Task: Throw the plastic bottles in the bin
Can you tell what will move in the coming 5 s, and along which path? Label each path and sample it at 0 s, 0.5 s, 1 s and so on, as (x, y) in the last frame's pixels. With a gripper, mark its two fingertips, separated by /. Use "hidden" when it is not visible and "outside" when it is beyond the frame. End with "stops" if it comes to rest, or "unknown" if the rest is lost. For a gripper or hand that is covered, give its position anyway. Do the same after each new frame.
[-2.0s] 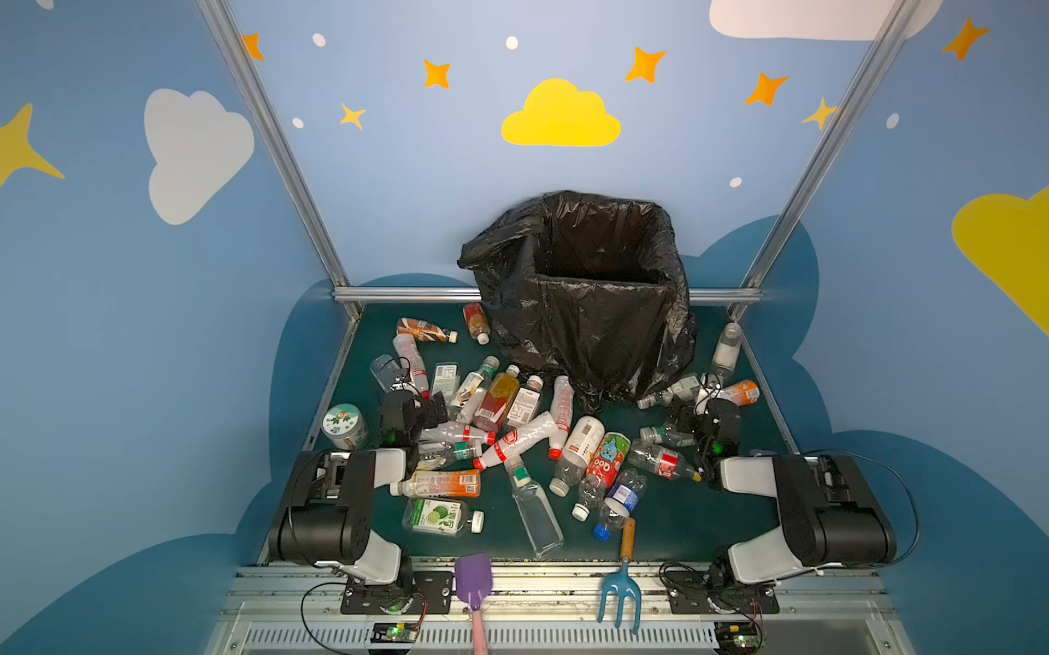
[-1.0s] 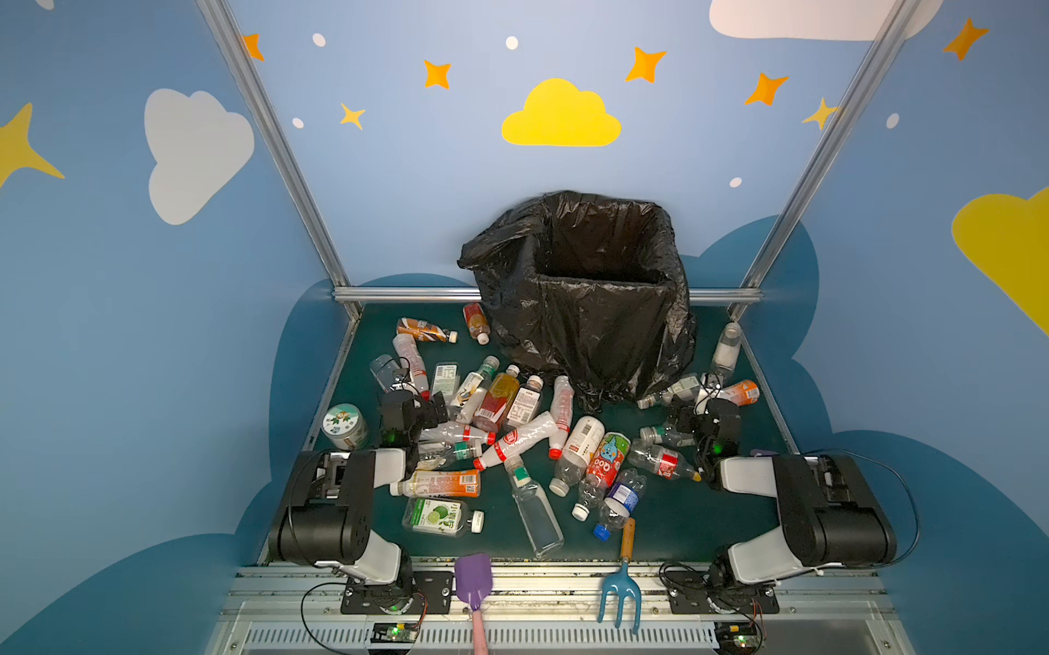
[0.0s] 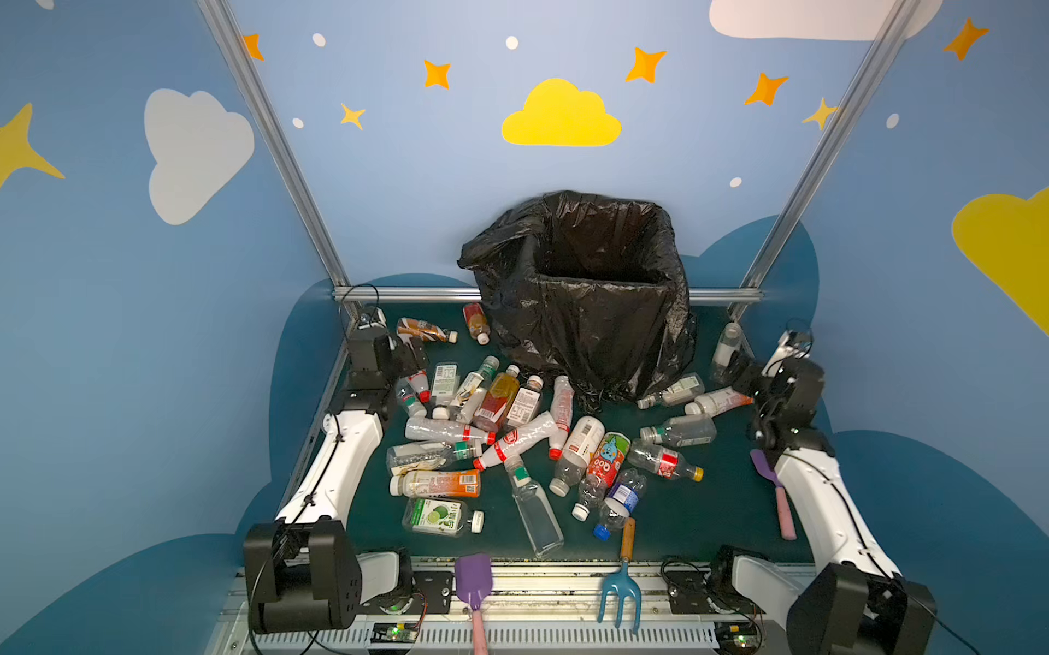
clear bottle with white label: (726, 352) (726, 352) (726, 352) (727, 351) (728, 350) (729, 350) (740, 334) (734, 286) (736, 180) hidden hidden
left gripper: (405, 342)/(421, 359) (395, 329)/(411, 350) (391, 333)/(407, 357) (388, 335)/(405, 360) (389, 337)/(407, 360) (390, 337)/(408, 360) (396, 335)/(413, 358) (407, 322)/(422, 343) (413, 316)/(428, 339) (426, 305)/(438, 332) (420, 323)/(431, 347)
right gripper: (723, 377)/(739, 352) (736, 355)/(751, 333) (734, 349)/(748, 329) (724, 345)/(742, 331) (722, 342)/(742, 340) (722, 341)/(742, 346) (734, 327)/(752, 337) (722, 289)/(742, 294) (711, 203)/(742, 213) (628, 234)/(643, 213) (720, 269)/(711, 216)

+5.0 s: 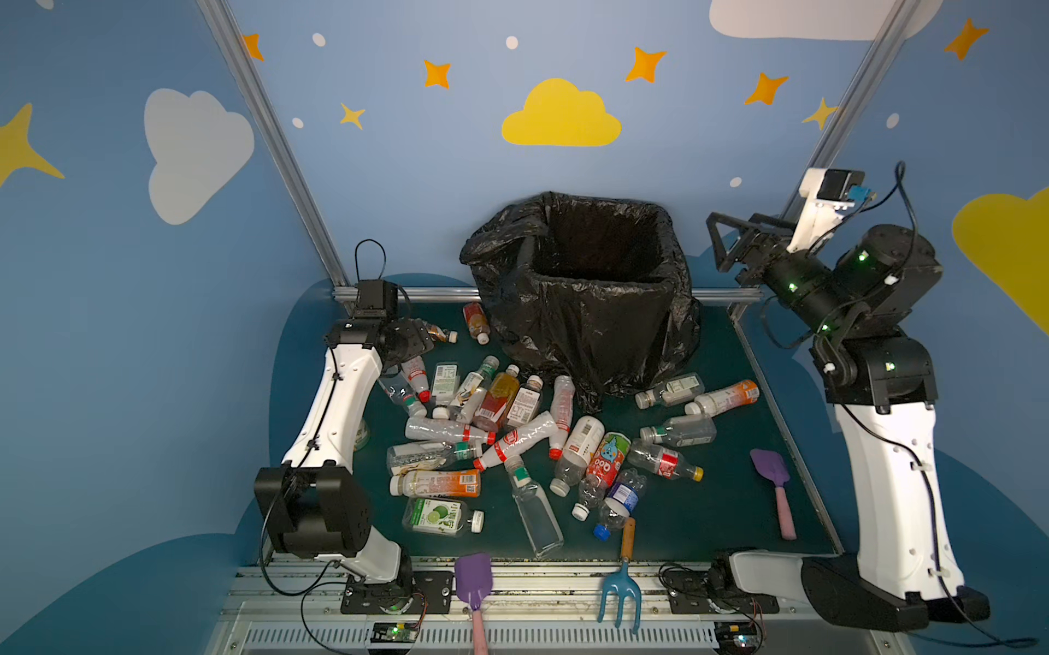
clear square bottle with green neck band: (400, 388) (400, 388) (400, 388) (398, 388) (398, 388) (400, 388) (385, 324) (488, 206) (575, 273) hidden hidden
left gripper: (420, 323)/(431, 347) (390, 346)/(410, 362) (382, 375)/(410, 357) (379, 377)/(406, 360) (380, 378)/(406, 362) (382, 378)/(403, 365) (365, 321)/(387, 306) (477, 236)/(497, 193) (528, 247)/(543, 211) (456, 280)/(459, 244) (465, 375)/(475, 350)
right gripper: (720, 269)/(711, 216) (684, 331)/(693, 296) (698, 347)/(713, 311) (697, 349)/(711, 313) (693, 346)/(708, 311) (695, 346)/(710, 311) (697, 346)/(711, 311) (690, 342)/(703, 308) (697, 342)/(710, 308) (731, 380)/(749, 355) (687, 421)/(703, 396)

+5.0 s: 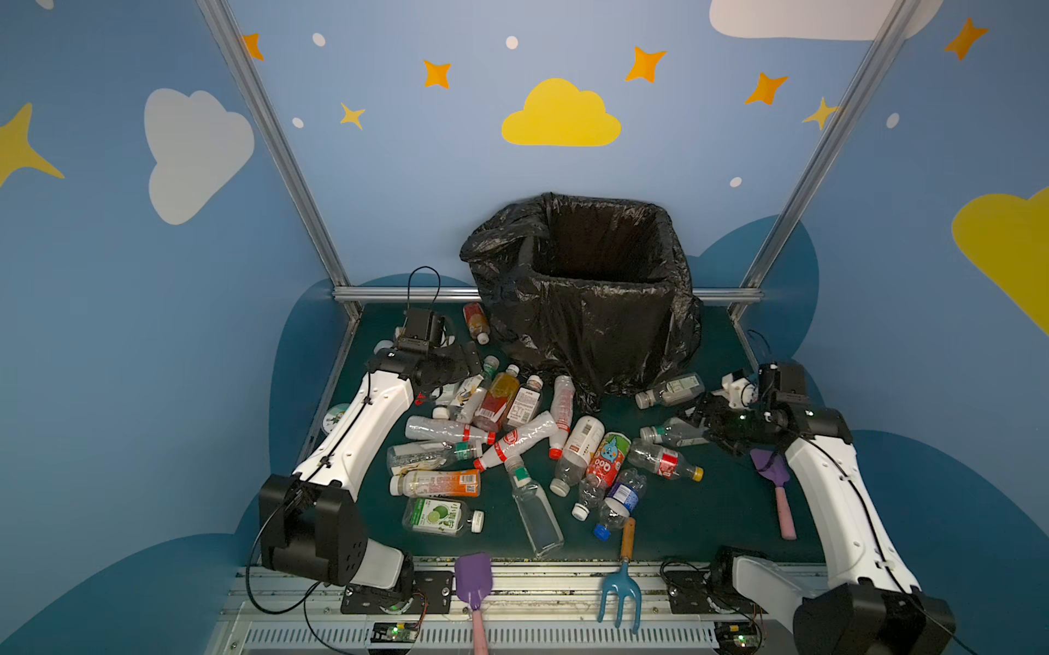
clear square bottle with green neck band: (533, 508) (533, 508) (533, 508) (533, 508) (533, 508) (534, 508) (532, 489) (540, 306) (577, 218) hidden hidden
left gripper: (465, 375)/(475, 350) (492, 409)/(495, 382) (482, 442)/(480, 411) (472, 444)/(465, 411) (460, 461)/(453, 427) (455, 467)/(448, 434) (454, 467)/(448, 434) (465, 444)/(460, 411) (468, 437)/(461, 404) (469, 460)/(462, 429) (496, 464)/(496, 433)
right gripper: (687, 421)/(703, 396) (633, 463)/(649, 439) (582, 495)/(590, 465) (523, 513)/(538, 490) (513, 514)/(542, 499) (515, 513)/(545, 501) (515, 492)/(545, 479) (524, 319)/(556, 316) (583, 258)/(605, 247) (643, 351)/(640, 309) (619, 435)/(624, 401)

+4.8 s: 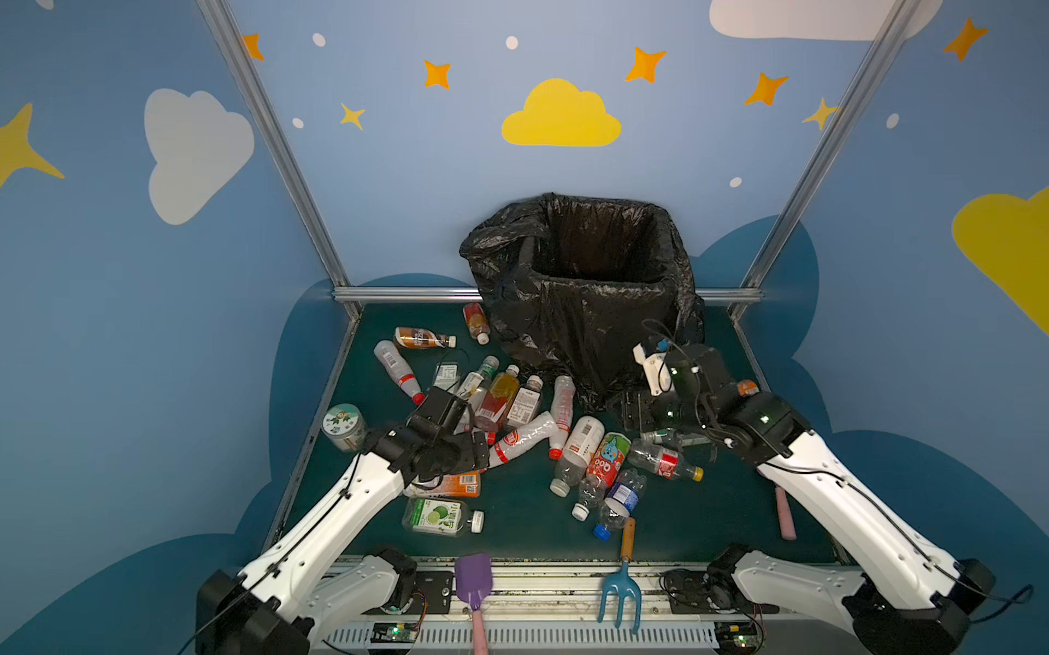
white bottle with red cap: (518, 440) (518, 440) (518, 443) (518, 445) (518, 413) (528, 299) (564, 160) hidden (579, 278) stops
left gripper: (485, 467)/(483, 436) (516, 457)/(521, 429) (535, 446)/(548, 429) (524, 427)/(545, 438) (517, 396)/(540, 406) (515, 300)/(541, 294) (563, 212)/(588, 189) (542, 303)/(562, 272) (492, 366)/(499, 335) (491, 418)/(490, 391) (497, 428)/(494, 400)
right gripper: (618, 429)/(623, 395) (622, 447)/(627, 414) (626, 459)/(631, 427) (632, 456)/(637, 423) (633, 451)/(637, 419) (627, 442)/(632, 409) (629, 434)/(635, 401) (657, 422)/(666, 392) (666, 421)/(680, 395) (642, 447)/(658, 428) (629, 473)/(648, 476)

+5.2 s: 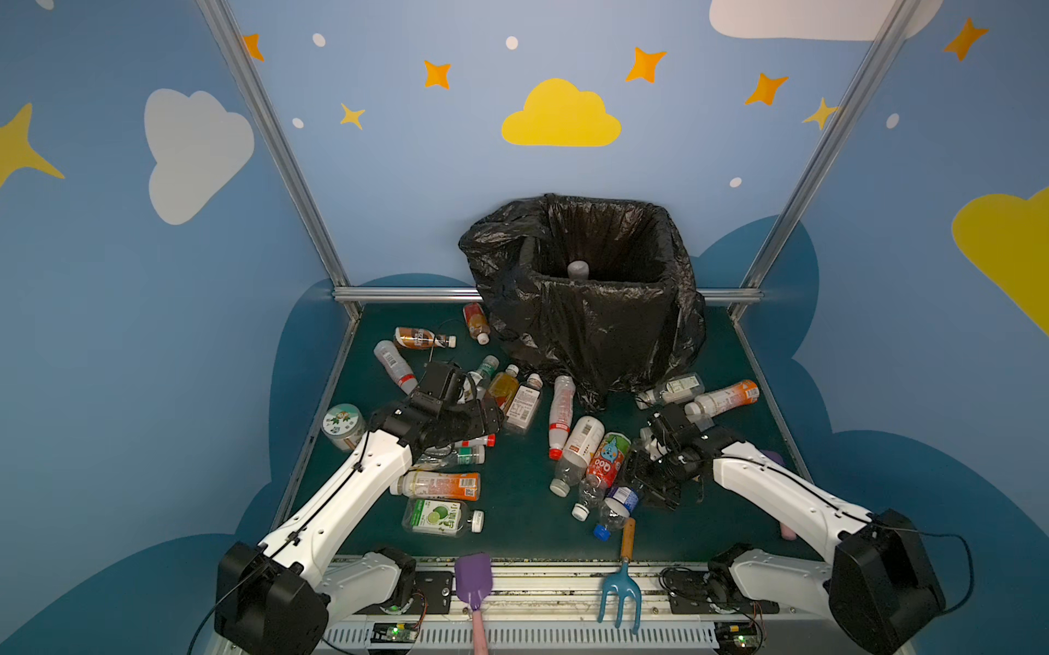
clear bottle with blue label and cap: (621, 501) (621, 501) (621, 500) (624, 444) (606, 246) hidden hidden hidden hidden hidden hidden
left gripper: (498, 431)/(495, 403) (498, 431)/(495, 403) (500, 431)/(496, 403) (504, 427)/(499, 398) (506, 418)/(500, 388) (501, 422)/(496, 392) (518, 435)/(519, 406) (520, 414)/(531, 394) (502, 397)/(523, 399) (495, 393)/(520, 400) (494, 392)/(518, 398)
right gripper: (624, 481)/(644, 491) (623, 481)/(645, 493) (621, 481)/(642, 493) (624, 422)/(645, 434) (609, 223)/(629, 249) (683, 244)/(681, 215) (691, 374)/(699, 342) (670, 436)/(680, 408) (669, 437)/(679, 409) (669, 442)/(679, 413) (671, 448)/(680, 418)

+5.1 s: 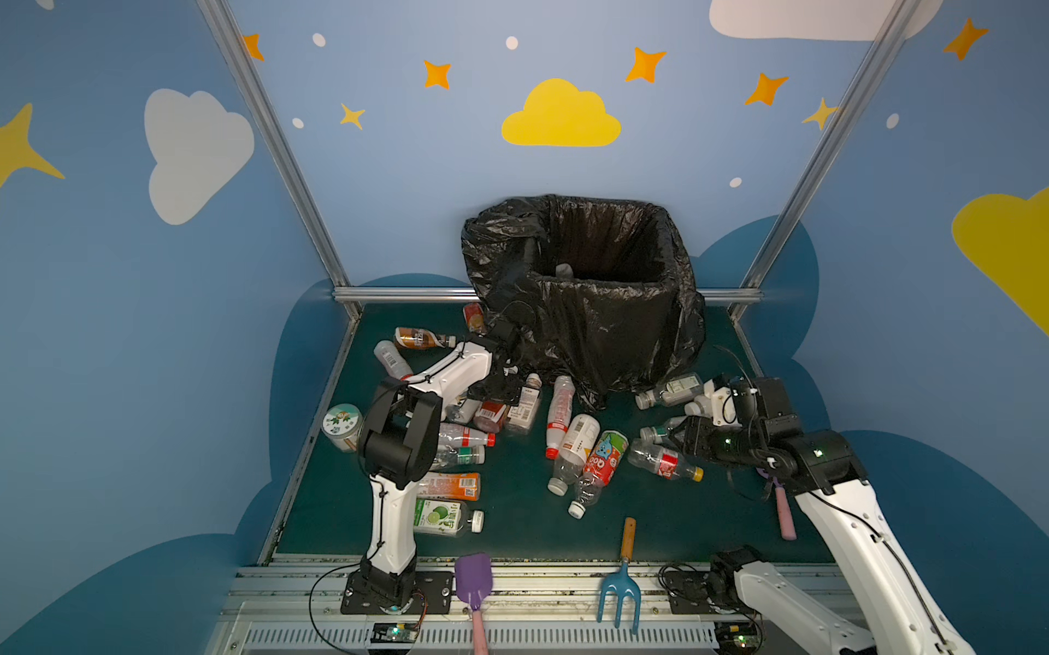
yellow and red tea bottle: (498, 401) (497, 404) (494, 405) (476, 370) (502, 282) (575, 203) hidden hidden hidden hidden hidden
left gripper: (493, 391)/(518, 398) (488, 394)/(513, 400) (483, 396)/(507, 401) (462, 369)/(487, 372) (484, 291)/(509, 286) (538, 229)/(563, 207) (503, 316)/(523, 280) (491, 429)/(491, 398) (493, 447)/(492, 416) stops
right gripper: (672, 449)/(680, 419) (676, 453)/(684, 423) (680, 456)/(688, 425) (673, 449)/(682, 419) (668, 438)/(678, 409) (667, 426)/(678, 398) (665, 431)/(676, 403) (645, 451)/(657, 426) (611, 456)/(629, 445) (599, 451)/(624, 463) (597, 452)/(621, 463)

